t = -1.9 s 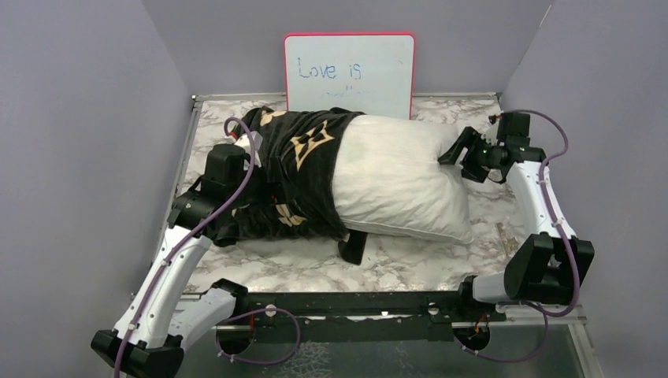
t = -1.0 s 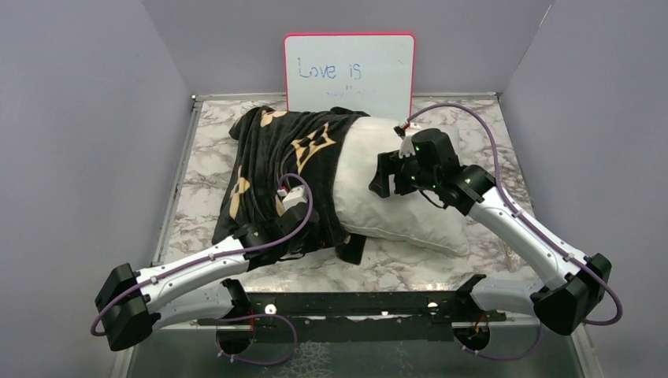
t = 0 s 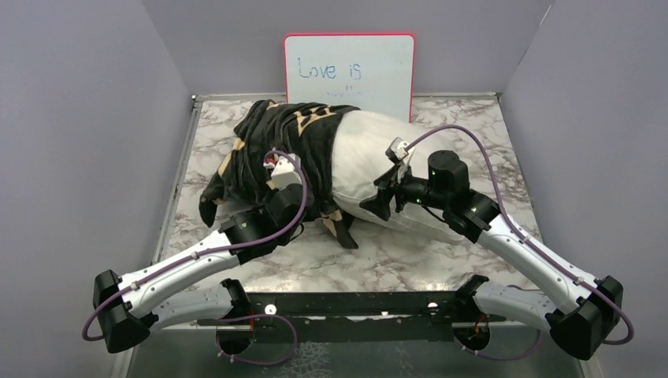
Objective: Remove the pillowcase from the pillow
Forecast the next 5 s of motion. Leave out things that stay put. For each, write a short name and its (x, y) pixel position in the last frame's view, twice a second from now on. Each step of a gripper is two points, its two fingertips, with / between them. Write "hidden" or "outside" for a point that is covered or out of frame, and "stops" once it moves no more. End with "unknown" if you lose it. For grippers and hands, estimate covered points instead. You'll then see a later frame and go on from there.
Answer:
white pillow: (359, 170) (355, 167) (360, 164) (370, 163) (377, 160) (381, 158) (389, 158) (389, 168) (390, 180) (390, 191) (389, 195)
black pillowcase with tan flowers: (281, 165) (277, 166) (278, 167) (290, 168) (298, 166) (304, 165) (313, 166) (311, 181) (308, 194) (309, 199) (312, 203)
robot's left gripper: (318, 197)/(318, 197) (320, 186)/(320, 186) (291, 191)/(291, 191) (277, 199)/(309, 194) (258, 210)/(283, 196) (255, 196)/(255, 196) (220, 184)/(220, 184) (225, 172)/(260, 164) (280, 178)/(310, 177) (288, 198)/(314, 197) (273, 159)/(303, 155)
robot's right gripper: (360, 203)/(372, 183) (352, 203)/(359, 179) (376, 170)/(376, 170) (387, 175)/(387, 175) (398, 172)/(398, 172) (400, 171)/(401, 171) (414, 170)/(414, 170) (416, 187)/(416, 186) (395, 186)/(413, 163) (366, 154)/(392, 147) (377, 186)/(398, 183)

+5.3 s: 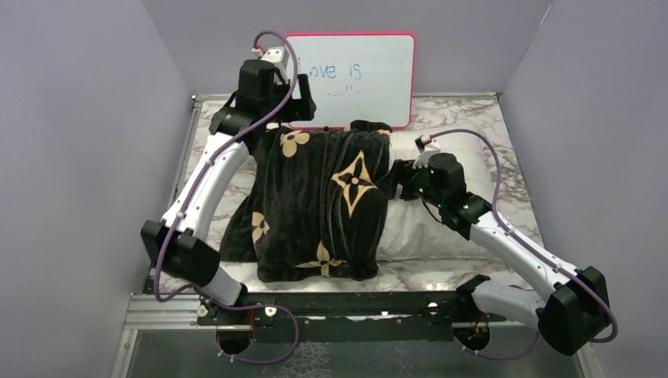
white pillow: (388, 196) (388, 198) (388, 202) (382, 205) (368, 206) (362, 206) (373, 206) stops
black pillowcase with tan flowers: (313, 205) (315, 206) (317, 211) (311, 216) (295, 219) (289, 218) (302, 207) stops
robot's left gripper: (285, 107)/(315, 106) (336, 143)/(340, 145) (333, 146)/(333, 146) (327, 149)/(327, 149) (272, 158)/(272, 158) (302, 143)/(302, 143) (321, 130)/(321, 130) (321, 131)/(321, 131) stops
robot's right gripper: (375, 186)/(395, 184) (381, 189)/(400, 185) (397, 127)/(427, 128) (409, 147)/(419, 150) (431, 159)/(432, 159) (398, 133)/(423, 136) (407, 124)/(433, 140) (400, 143)/(425, 146) (391, 165)/(401, 134) (397, 188)/(399, 156) (393, 168)/(393, 167)

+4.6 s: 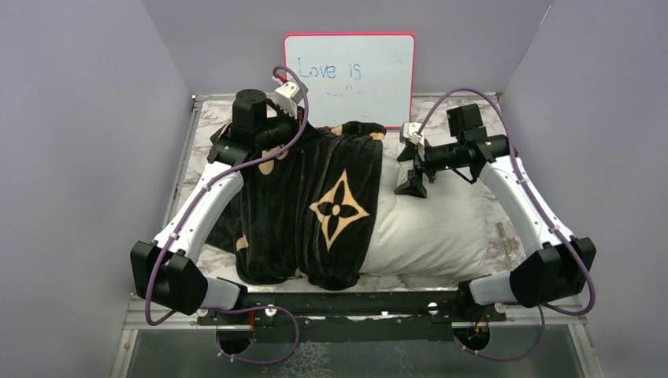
black pillowcase with tan flowers: (302, 208) (297, 209) (292, 208) (296, 192) (297, 188) (297, 189) (298, 189) (299, 191) (299, 191) (297, 190) (293, 192)
robot's left gripper: (322, 133)/(322, 133) (312, 133)/(312, 133) (265, 134)/(265, 134) (223, 131)/(251, 124) (260, 139)/(276, 129) (267, 128)/(267, 128) (186, 137)/(190, 134) (243, 136)/(256, 122) (259, 124)/(268, 106) (276, 129)/(276, 129) (208, 120)/(208, 120)
robot's right gripper: (395, 190)/(397, 161) (392, 166)/(392, 166) (392, 162)/(392, 161) (406, 155)/(406, 155) (405, 157)/(405, 156) (405, 157)/(405, 157) (406, 157)/(406, 157) (404, 161)/(404, 161) stops

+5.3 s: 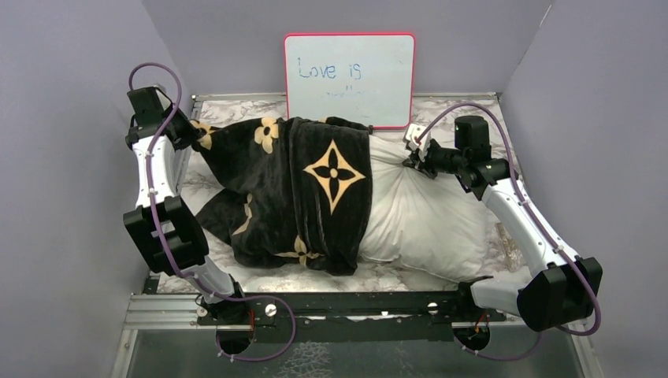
robot's left gripper: (199, 134)/(199, 134) (166, 138)/(166, 138) (163, 135)/(172, 129) (214, 165)/(238, 151) (257, 208)/(267, 184) (257, 183)/(262, 161) (242, 163)/(242, 163) (202, 168)/(204, 166) (233, 158)/(251, 148) (296, 181)/(314, 182) (298, 182)/(318, 186)
robot's right gripper: (405, 160)/(405, 160) (408, 156)/(408, 156) (409, 155)/(409, 155) (413, 153)/(413, 153) (413, 153)/(413, 153) (413, 153)/(413, 153) (415, 153)/(415, 153) (415, 153)/(415, 152) (403, 134)/(420, 119) (390, 184)/(397, 182) (379, 246)/(397, 249)

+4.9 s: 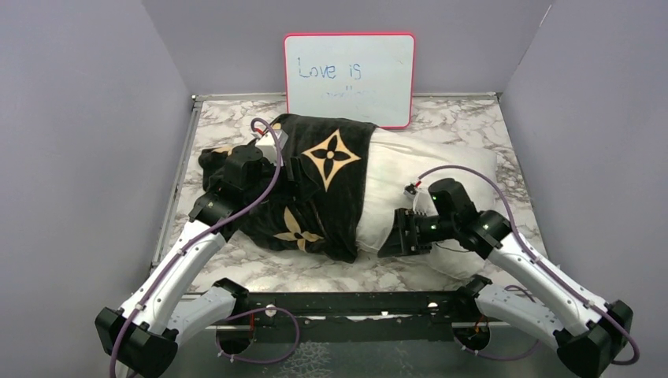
white pillow: (378, 192) (385, 172) (383, 168) (377, 168) (371, 169) (364, 169) (363, 168) (363, 168) (371, 165) (391, 166) (397, 176)
black pillowcase with tan flowers: (294, 187) (302, 183) (301, 183) (296, 180) (290, 178) (285, 175) (286, 175) (286, 175) (291, 176) (302, 185) (308, 198)
robot's left gripper: (298, 183)/(318, 186) (304, 206)/(322, 211) (334, 237)/(356, 250) (348, 220)/(365, 239) (335, 230)/(335, 230) (295, 221)/(295, 221) (320, 220)/(320, 220) (330, 219)/(330, 219) (333, 219)/(333, 219) (314, 228)/(314, 228) (303, 210)/(333, 217)
robot's right gripper: (379, 252)/(393, 253) (393, 197)/(418, 202) (392, 193)/(418, 197) (394, 192)/(420, 196) (396, 195)/(423, 201) (399, 192)/(425, 200) (400, 189)/(424, 201) (385, 205)/(396, 221) (395, 190)/(395, 191) (431, 179)/(431, 179) (442, 188)/(444, 189)

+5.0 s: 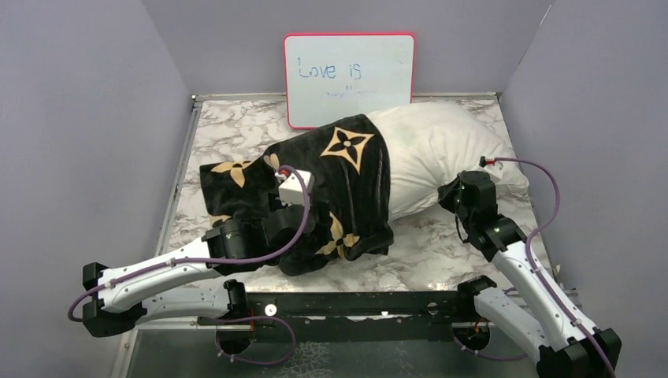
white pillow: (398, 175) (395, 178) (391, 176) (390, 179) (389, 181) (385, 184) stops
black pillowcase with tan flowers: (308, 197) (306, 200) (285, 207) (287, 207) (288, 207) (293, 207) (290, 209) (281, 213) stops
robot's left gripper: (301, 213)/(330, 219) (339, 181)/(351, 183) (293, 192)/(293, 192) (280, 194)/(307, 193) (284, 187)/(315, 189) (287, 135)/(316, 135) (315, 146)/(315, 146) (273, 154)/(283, 152) (268, 170)/(288, 168) (292, 209)/(300, 208) (273, 194)/(273, 194)
robot's right gripper: (442, 187)/(444, 188) (438, 191)/(443, 193) (437, 195)/(441, 196) (432, 161)/(453, 163) (380, 135)/(401, 134) (388, 184)/(403, 185) (390, 182)/(404, 185) (391, 181)/(405, 184) (387, 178)/(404, 183) (384, 173)/(404, 179) (390, 171)/(411, 178)

